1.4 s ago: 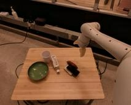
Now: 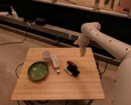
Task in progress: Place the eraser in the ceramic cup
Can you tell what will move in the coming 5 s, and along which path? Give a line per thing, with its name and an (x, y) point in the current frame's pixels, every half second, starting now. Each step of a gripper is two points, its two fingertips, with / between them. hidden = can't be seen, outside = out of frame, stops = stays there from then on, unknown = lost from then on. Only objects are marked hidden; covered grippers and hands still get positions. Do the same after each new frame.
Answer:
black eraser: (73, 71) (73, 71) (73, 71) (73, 71) (73, 71) (73, 71) (73, 71) (73, 71) (73, 71) (74, 71) (73, 66)
robot's right gripper: (81, 58)/(75, 46) (81, 58)/(75, 46) (81, 58)/(75, 46) (79, 59)/(73, 47) (73, 66)/(71, 54) (73, 70)/(72, 58) (73, 73)/(71, 61) (73, 75)/(70, 64) (72, 77)/(70, 65) (71, 75)/(70, 69) (72, 71)/(71, 69)

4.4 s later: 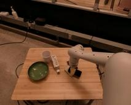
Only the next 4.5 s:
black eraser: (75, 72) (73, 67) (72, 62) (68, 55) (63, 50) (59, 48) (55, 48) (51, 47) (47, 48) (46, 48)
robot's right gripper: (71, 75)/(70, 68) (72, 71)/(71, 70) (69, 64)/(69, 62) (66, 54)/(66, 52) (60, 49)/(59, 46) (58, 48)/(57, 46) (53, 48)/(53, 46) (49, 47)/(49, 45) (47, 49)/(46, 45) (46, 53)/(44, 43)

